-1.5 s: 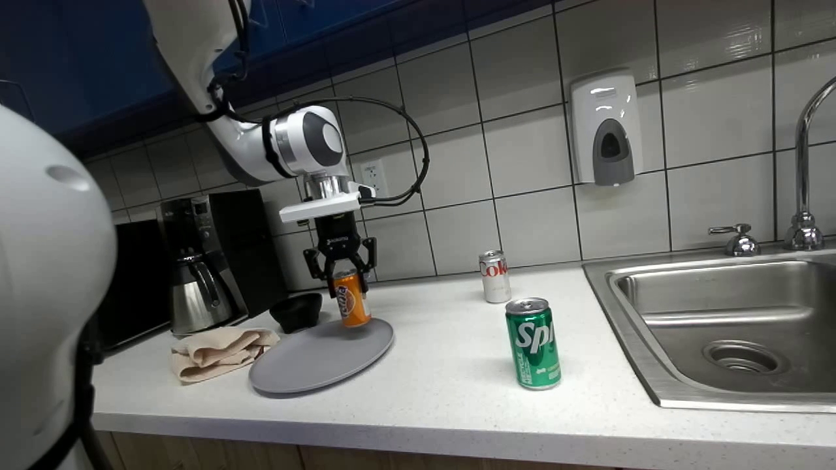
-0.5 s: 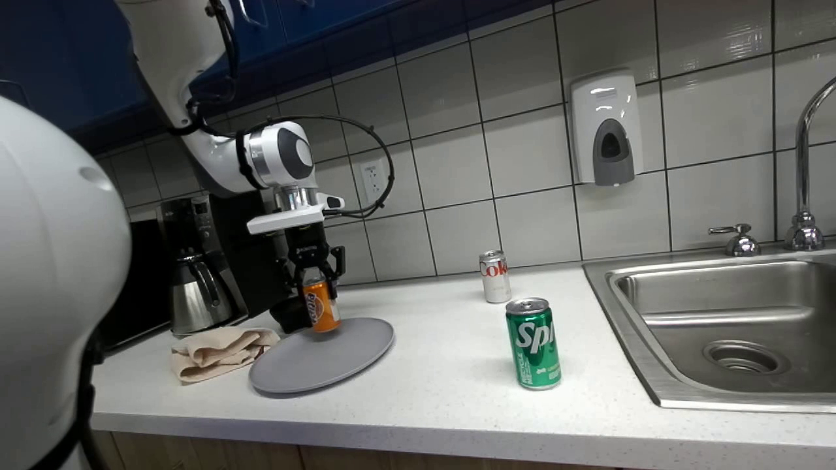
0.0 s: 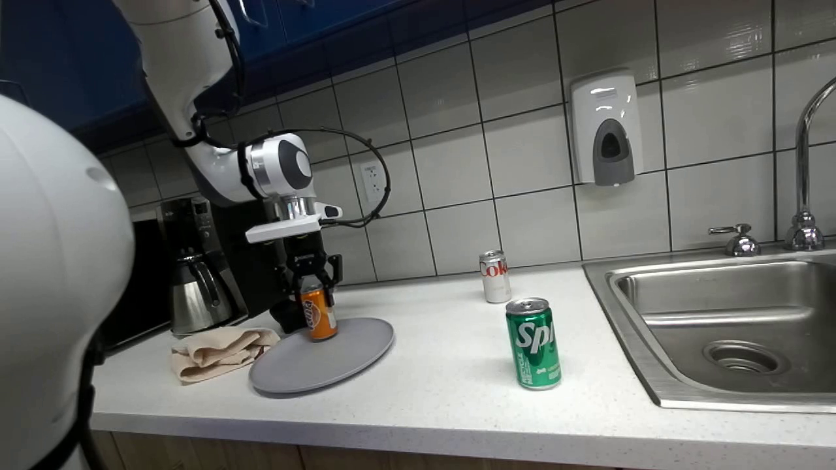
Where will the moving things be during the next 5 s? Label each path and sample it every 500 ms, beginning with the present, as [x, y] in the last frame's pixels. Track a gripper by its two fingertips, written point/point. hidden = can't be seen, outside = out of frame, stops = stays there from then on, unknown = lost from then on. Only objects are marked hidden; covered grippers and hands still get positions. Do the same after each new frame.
gripper: [330, 305]/[303, 310] [330, 306]/[303, 311] [334, 297]/[295, 304] [334, 283]/[296, 290] [347, 272]/[309, 279] [373, 268]/[334, 274] [406, 266]/[365, 272] [434, 263]/[391, 268] [457, 259]/[414, 265] [478, 262]/[436, 267] [495, 263]/[454, 268]

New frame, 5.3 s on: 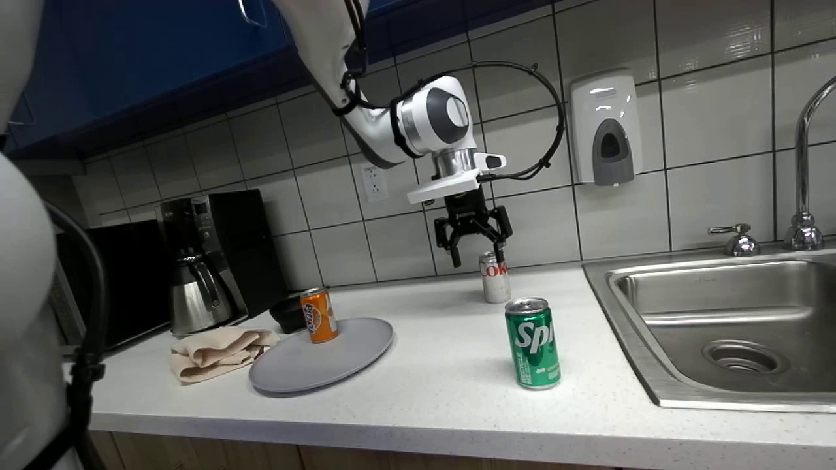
silver Diet Coke can: [495, 277] [495, 277] [495, 277] [495, 277] [495, 276] [493, 275] [482, 271] [464, 268] [436, 268] [410, 273] [388, 282]
gripper: [500, 263]/[459, 267] [507, 264]/[467, 268] [510, 264]/[471, 268] [512, 264]/[474, 268] [510, 268]/[480, 271] [507, 268]/[482, 270] [500, 261]/[475, 264] [478, 259]/[453, 262] [450, 257]/[425, 261] [423, 263]/[396, 267] [400, 270]/[373, 274]

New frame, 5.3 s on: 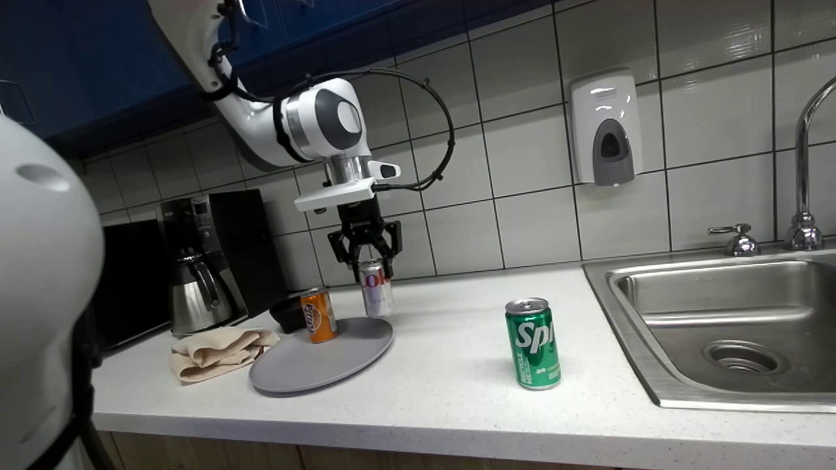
silver Diet Coke can: [376, 289] [369, 300] [364, 307] [362, 309] [360, 314] stops
gripper: [389, 277]/[362, 281] [380, 291]/[351, 295] [376, 295]/[347, 301] [376, 295]/[347, 301] [374, 299]/[345, 304] [377, 297]/[338, 304] [378, 286]/[335, 295] [383, 263]/[340, 272] [407, 248]/[364, 257] [432, 245]/[387, 252] [450, 259]/[403, 261]

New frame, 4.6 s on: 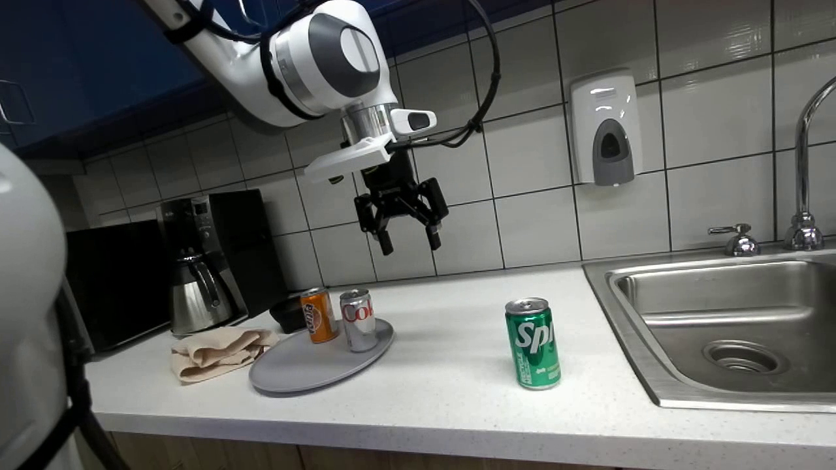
gripper: [436, 247]/[390, 253] [453, 261]/[406, 262] [468, 269]/[422, 266] [488, 281]/[440, 273] [505, 293]/[459, 279] [516, 315]/[469, 297] [527, 331]/[481, 310] [538, 331]/[492, 311] [538, 331]/[494, 312] [547, 334]/[502, 315] [541, 337]/[512, 323]

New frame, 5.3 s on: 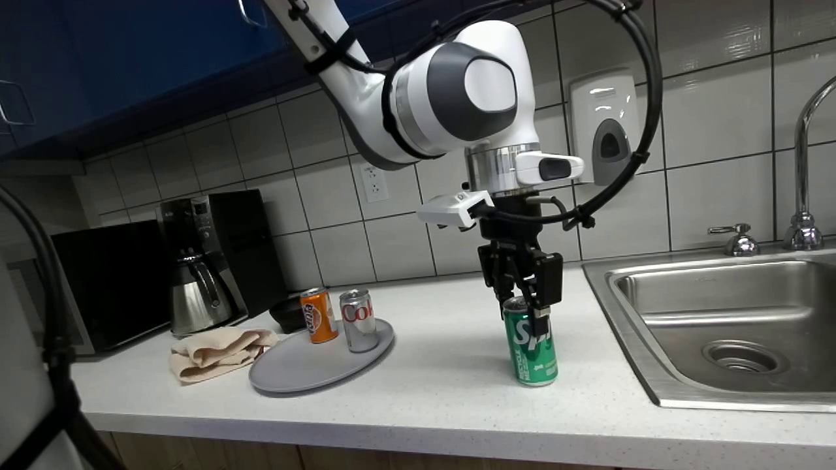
green Sprite can: [530, 341] [519, 320] [484, 312] [450, 310] [415, 310] [393, 315] [382, 318] [376, 318] [373, 317] [369, 316] [367, 313]
gripper: [540, 335]/[510, 322] [529, 313]/[500, 303] [495, 303]/[466, 296] [454, 301]/[429, 296] [420, 300]/[397, 295] [397, 302]/[375, 299] [386, 308]/[365, 305] [380, 306]/[359, 303] [378, 305]/[358, 302] [375, 302]/[352, 300] [375, 300]/[347, 301]

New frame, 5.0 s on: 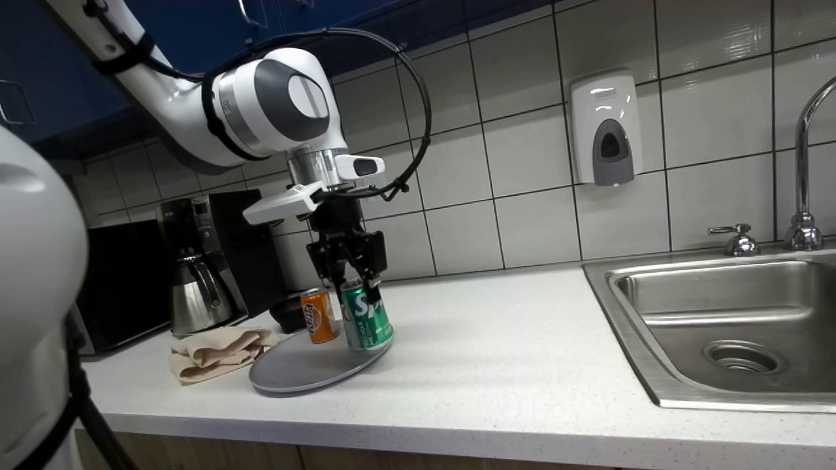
green Sprite can: [367, 313] [348, 319] [330, 321] [325, 319] [319, 320] [314, 322] stops
gripper: [375, 300]/[347, 301] [356, 304]/[326, 307] [341, 308]/[310, 311] [334, 304]/[305, 308] [328, 307]/[300, 311] [324, 310]/[296, 314] [323, 311]/[294, 315] [328, 301]/[287, 307] [326, 282]/[285, 288] [324, 257]/[283, 265] [329, 238]/[288, 247]

